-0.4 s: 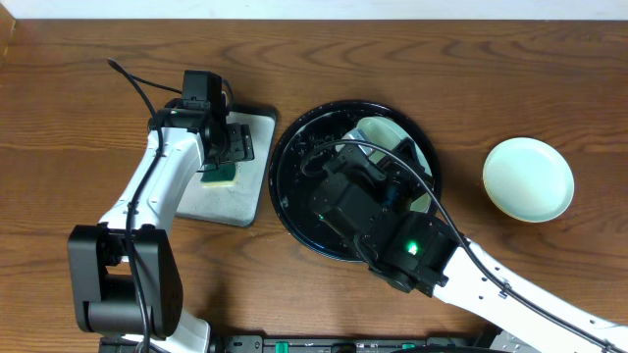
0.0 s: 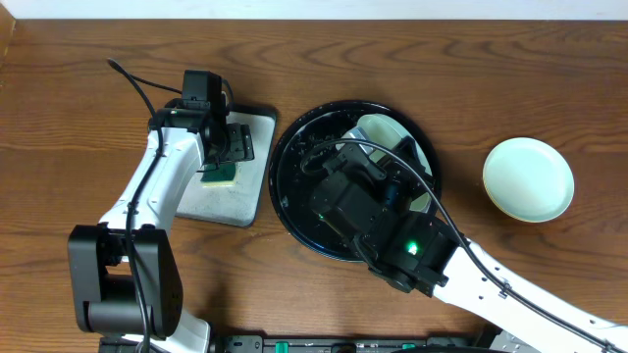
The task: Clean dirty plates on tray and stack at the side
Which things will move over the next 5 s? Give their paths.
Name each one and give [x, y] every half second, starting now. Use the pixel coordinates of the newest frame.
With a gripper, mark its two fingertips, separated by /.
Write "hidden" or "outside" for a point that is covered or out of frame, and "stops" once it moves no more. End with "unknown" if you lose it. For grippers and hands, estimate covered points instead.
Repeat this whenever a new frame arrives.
pale green plate: [394, 163] [392, 164] [390, 164] [390, 165] hidden [408, 166] [437, 155] [465, 143] [498, 161] [530, 178] [530, 178]
robot's right gripper: [409, 141]/[409, 141] [408, 141]/[408, 141] [411, 139]/[411, 139] [403, 144]/[403, 144] [441, 144]/[441, 144] [423, 148]/[423, 148] [409, 152]/[409, 152] [519, 137]/[519, 137] [577, 185]/[578, 186] [568, 156]/[585, 169] [481, 188]/[534, 192]

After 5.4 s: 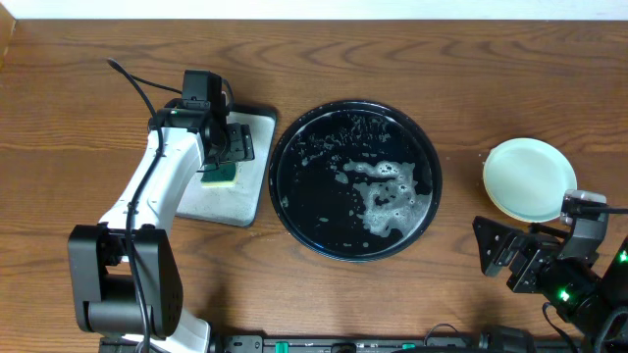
robot's left gripper: [210, 153]/[246, 148] [210, 153]/[246, 148] [210, 153]/[246, 148] [210, 153]/[246, 148] [210, 153]/[246, 148] [216, 156]/[253, 153] [200, 192]/[243, 193] [169, 200]/[213, 197] [178, 198]/[220, 196] [182, 202]/[223, 199] [182, 202]/[223, 199]
robot's right gripper: [477, 221]/[528, 228] [469, 194]/[529, 180] [451, 218]/[507, 202] [440, 210]/[492, 193] stops

